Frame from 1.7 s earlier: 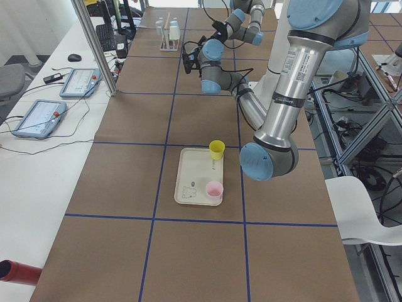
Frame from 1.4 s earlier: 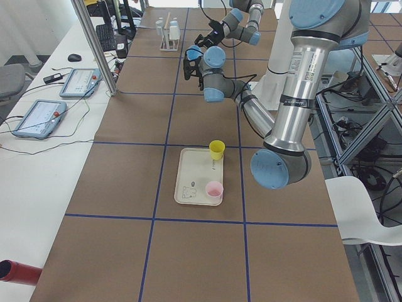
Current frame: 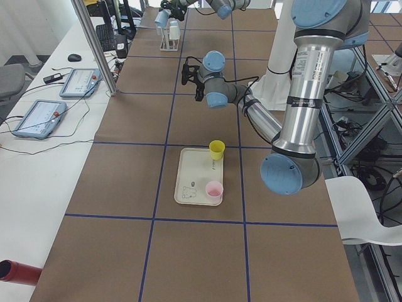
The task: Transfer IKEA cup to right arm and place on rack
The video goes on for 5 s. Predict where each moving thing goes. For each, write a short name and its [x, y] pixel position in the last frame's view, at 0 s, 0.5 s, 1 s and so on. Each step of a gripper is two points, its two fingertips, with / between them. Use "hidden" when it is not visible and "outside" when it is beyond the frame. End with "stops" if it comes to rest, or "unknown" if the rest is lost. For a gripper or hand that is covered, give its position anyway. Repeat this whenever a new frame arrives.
light blue cup: [162, 18] [160, 18] [158, 18] [157, 19] [160, 21] [160, 22] [160, 23] [160, 27] [160, 31] stops
robot's left gripper: [197, 97]/[198, 80] [197, 97]/[198, 80] [197, 96]/[199, 80] [197, 95]/[199, 78] [197, 95]/[199, 78] [197, 95]/[199, 78] [197, 95]/[199, 78] [198, 95]/[199, 78] [198, 100]/[200, 83] [192, 127]/[198, 111] [191, 167]/[200, 152]
robot's right gripper: [168, 17]/[160, 10] [163, 7]/[155, 4] [161, 10]/[153, 8] [160, 15]/[152, 14] [163, 15]/[156, 15] [163, 15]/[156, 15] [164, 15]/[156, 16] [164, 14]/[154, 14] [164, 14]/[153, 11] [171, 29]/[161, 20] [182, 41]/[175, 29]

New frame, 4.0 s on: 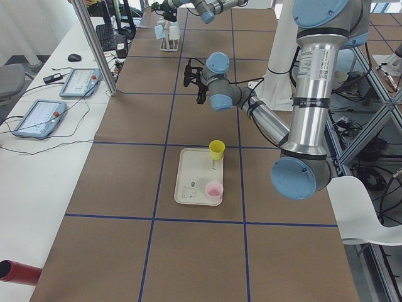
pink cup: [214, 191] [214, 191] [214, 191] [214, 191] [214, 191] [214, 191] [214, 191] [214, 191] [214, 190] [213, 188] [212, 177]
robot's left gripper: [198, 100]/[200, 83] [192, 128]/[198, 112] [191, 168]/[200, 153] [199, 200]/[208, 182] [202, 205]/[210, 187] [203, 203]/[212, 185] [206, 200]/[212, 188] [208, 196]/[210, 193] [208, 196]/[210, 193] [209, 193]/[209, 193] [208, 182]/[208, 182]
robot's right gripper: [164, 14]/[153, 11] [171, 29]/[161, 20] [182, 41]/[175, 29] [190, 46]/[182, 36] [191, 47]/[184, 38] stops

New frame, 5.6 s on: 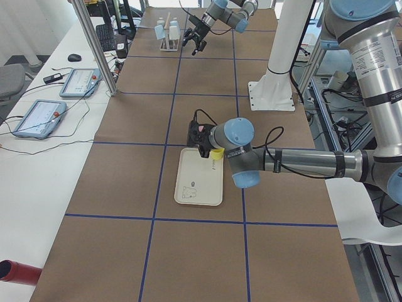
pink cup: [203, 133] [190, 83] [190, 61] [192, 46] stops
robot's left gripper: [198, 143]/[198, 143] [191, 93]/[191, 92] [198, 65]/[198, 65] [199, 53]/[198, 53] [197, 51]/[197, 51] [198, 52]/[198, 52] [197, 54]/[197, 53] [198, 55]/[198, 54] [198, 55]/[198, 54] [199, 54]/[198, 54] [201, 57]/[197, 49]
robot's right gripper: [193, 55]/[184, 46] [197, 58]/[186, 50] [198, 58]/[187, 49] [199, 57]/[187, 48] [201, 57]/[189, 48] [202, 57]/[190, 48] [203, 56]/[191, 47] [204, 56]/[191, 47] [204, 56]/[191, 47] [201, 54]/[191, 47] [200, 54]/[191, 47]

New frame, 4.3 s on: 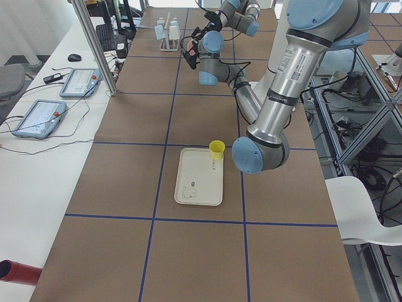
pink cup: [193, 47] [192, 45] [191, 44] [189, 42] [183, 31] [179, 20] [178, 11] [177, 4] [177, 6] [177, 8] [176, 10]
robot's left gripper: [198, 55]/[198, 54] [200, 54]/[198, 52] [202, 61]/[196, 46] [200, 80]/[197, 62] [198, 90]/[196, 71] stops
robot's right gripper: [203, 55]/[191, 47] [200, 54]/[191, 47] [199, 54]/[190, 47] [195, 52]/[186, 44] [188, 39]/[180, 30] [184, 24]/[177, 15] [183, 11]/[176, 4] [179, 2]/outside [179, 1]/[172, 0] [180, 0]/[173, 1] [179, 2]/[173, 4]

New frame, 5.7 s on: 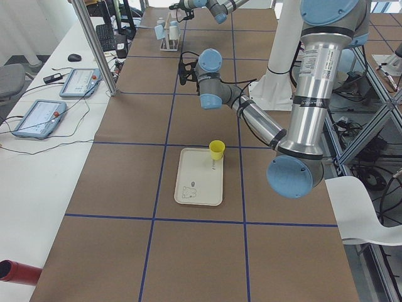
robot's left gripper: [198, 90]/[197, 72] [198, 90]/[197, 72] [198, 90]/[197, 72] [198, 90]/[196, 72] [198, 90]/[197, 72] [198, 90]/[196, 72] [198, 90]/[196, 72] [198, 90]/[197, 71] [199, 90]/[198, 71] [198, 109]/[200, 91] [189, 121]/[196, 104]
robot's right gripper: [177, 5]/[171, 7] [177, 5]/[171, 8] [177, 6]/[171, 9] [177, 7]/[171, 10] [177, 8]/[171, 11] [177, 9]/[170, 11] [176, 9]/[170, 12] [177, 9]/[169, 12] [175, 9]/[166, 11] [179, 17]/[169, 12] [187, 27]/[178, 17]

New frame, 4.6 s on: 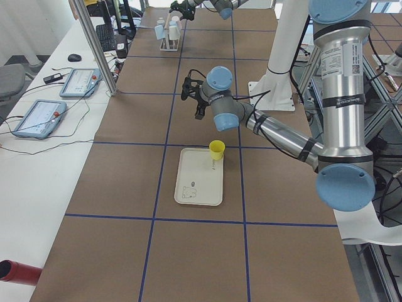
yellow cup: [217, 150] [217, 150] [217, 150] [217, 150] [217, 150] [217, 149] [212, 138] [207, 126] [200, 107] [194, 82] [187, 57]
robot's left gripper: [197, 114]/[200, 96] [189, 121]/[196, 104] [196, 136]/[202, 120] [207, 151]/[212, 136] [214, 158]/[218, 145] [216, 155]/[217, 151] [216, 151]/[216, 151] [207, 141]/[207, 141] [198, 103]/[198, 103] [193, 73]/[193, 72] [190, 59]/[190, 59]
robot's right gripper: [181, 18]/[171, 12] [188, 28]/[179, 18] [190, 33]/[183, 25] [190, 34]/[184, 26] [190, 35]/[184, 27] [191, 35]/[184, 27] [191, 35]/[184, 27] [190, 36]/[184, 28] [190, 37]/[181, 31] [190, 45]/[181, 37] [196, 54]/[186, 46]

